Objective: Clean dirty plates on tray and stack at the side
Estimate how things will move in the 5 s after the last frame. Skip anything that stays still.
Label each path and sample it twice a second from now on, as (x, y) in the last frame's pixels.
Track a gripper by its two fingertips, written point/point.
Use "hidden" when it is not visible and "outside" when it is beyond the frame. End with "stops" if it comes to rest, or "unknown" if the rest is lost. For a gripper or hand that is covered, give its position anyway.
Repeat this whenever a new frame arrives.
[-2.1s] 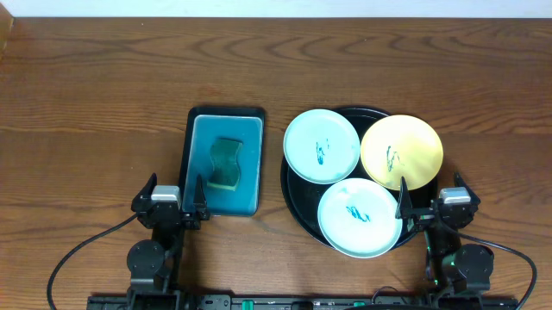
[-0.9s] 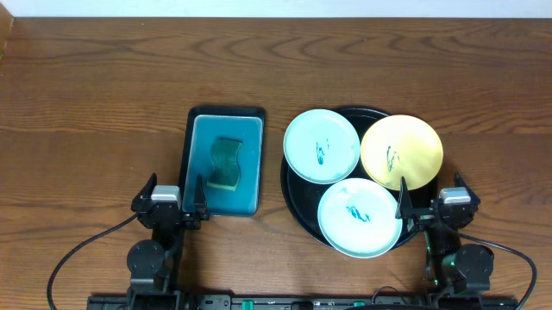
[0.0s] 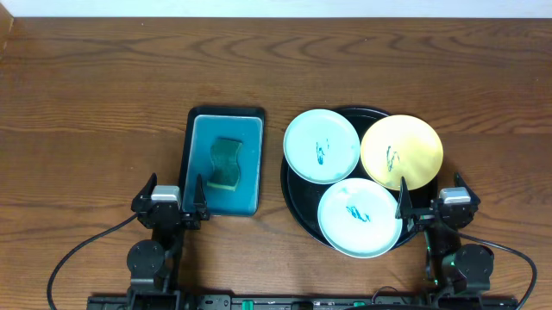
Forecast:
robot's left gripper: (160, 168)/(203, 173) (160, 168)/(203, 173) (160, 168)/(203, 173) (163, 171)/(205, 174) (161, 159)/(203, 161) (165, 173)/(207, 174) (168, 147)/(209, 147) (208, 143)/(233, 143) (219, 151)/(236, 152) stops
robot's right gripper: (404, 178)/(452, 174) (404, 178)/(452, 174) (404, 178)/(452, 174) (408, 179)/(455, 178) (410, 175)/(457, 177) (404, 179)/(449, 183) (396, 176)/(440, 179) stops

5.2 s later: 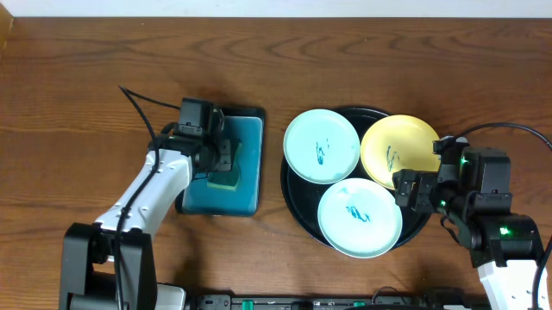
pale mint plate: (360, 218) (360, 218) (360, 218) (360, 218) (360, 218) (360, 218) (359, 218) (356, 216) (349, 208) (345, 206) (340, 204)
pale mint plate: (322, 146) (322, 146) (322, 146) (322, 146) (322, 146) (322, 146) (322, 146) (322, 144) (323, 135) (325, 131) (326, 127)
robot's left gripper: (222, 145)/(238, 146) (227, 145)/(243, 146) (234, 153)/(236, 154) (231, 154)/(233, 154) (230, 152)/(232, 152) (232, 161)/(234, 161) (230, 151)/(233, 151) (232, 152)/(234, 152) (232, 153)/(234, 153) (235, 154)/(237, 154) (239, 144)/(241, 144)
robot's right gripper: (395, 176)/(439, 179) (395, 176)/(439, 179) (395, 176)/(439, 179) (395, 176)/(439, 179) (395, 177)/(439, 180) (393, 193)/(424, 198) (390, 209)/(408, 212) (389, 212)/(392, 213) (386, 213)/(386, 213) (381, 211)/(381, 211) (376, 208)/(376, 208)

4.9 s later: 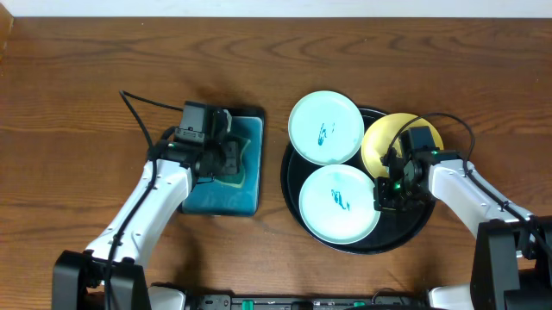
green and yellow sponge: (232, 160) (232, 152) (237, 153) (244, 166) (257, 169) (256, 162) (252, 153) (245, 143) (238, 138) (238, 137) (241, 142)
black tub of blue water: (222, 161) (222, 161) (222, 161) (222, 161) (233, 161) (238, 162) (241, 162) stops
robot's left gripper: (239, 149)/(241, 149) (229, 131)/(230, 131) (236, 140)/(237, 140) (251, 155)/(253, 155) (269, 158)/(270, 158) (273, 158)/(275, 158) (268, 152)/(269, 152) (246, 130)/(247, 131) (235, 125)/(236, 126) stops

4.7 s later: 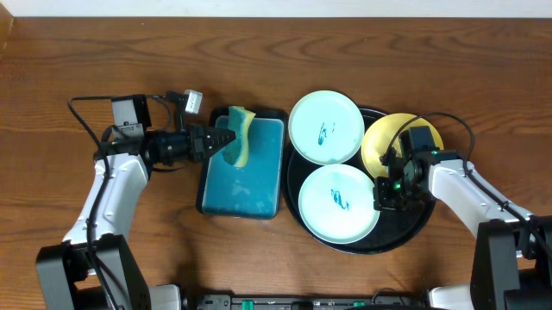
green and yellow sponge: (238, 137) (242, 145) (243, 158) (246, 160) (287, 161) (334, 185) (341, 191) (333, 183) (341, 189) (339, 189) (308, 174)
robot's left gripper: (236, 125)/(236, 126) (233, 126)/(234, 126) (249, 147)/(251, 147) (248, 147)/(250, 148) (294, 145)/(296, 145) (356, 182)/(358, 183) (354, 193)/(356, 193) (333, 182)/(335, 183) (366, 193)/(368, 194) (346, 181)/(347, 182) (327, 165)/(329, 166)

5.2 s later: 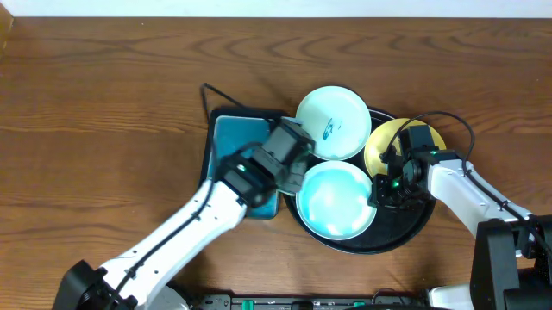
green and yellow sponge: (292, 167) (241, 152) (243, 168) stops
pale mint plate: (336, 200) (332, 195) (330, 198) (335, 179) (340, 160) (341, 145) (329, 146) (329, 144) (331, 134) (334, 133) (367, 121)
pale mint plate: (333, 122) (344, 119) (350, 118) stops
yellow plate: (405, 156) (411, 163) (412, 167) stops
robot's left gripper: (301, 157)/(304, 158) (249, 137)/(251, 137) (251, 154)/(253, 154) stops
robot's right gripper: (369, 203)/(377, 205) (367, 202)/(367, 202) (366, 200)/(366, 200) (388, 170)/(388, 170) (385, 152)/(385, 152) (381, 138)/(381, 138) (357, 134)/(357, 134) (357, 131)/(357, 131) (360, 118)/(360, 118) (361, 123)/(361, 123) (395, 128)/(395, 128)

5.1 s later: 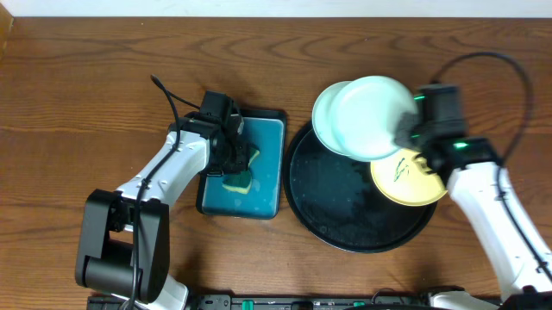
green and yellow sponge: (241, 169) (241, 169) (241, 169) (241, 169) (241, 169) (241, 169) (241, 169) (240, 168) (245, 166) (270, 164) (344, 175)
pale mint plate: (373, 118) (471, 130) (490, 153) (488, 158) stops
yellow plate: (412, 167) (412, 168) (411, 170) (411, 170) (411, 170) (410, 170) (408, 168) (397, 168) (364, 180) (346, 193) (345, 192)
robot's left gripper: (248, 155)/(250, 155) (248, 155)/(250, 155) (248, 155)/(250, 156) (248, 156)/(250, 156) (248, 156)/(250, 156) (248, 156)/(250, 156) (248, 156)/(250, 156) (248, 156)/(250, 156) (247, 147)/(249, 148) (279, 152)/(281, 153) (356, 169)/(358, 170)
robot's right gripper: (414, 127)/(414, 127) (511, 165)/(511, 165) (516, 183)/(516, 183) (483, 157)/(495, 177) (438, 167)/(454, 178) (444, 168)/(456, 175) (446, 176)/(446, 176) (434, 183)/(434, 183) (398, 194)/(398, 194) (381, 201)/(381, 201) (380, 202)/(380, 202)

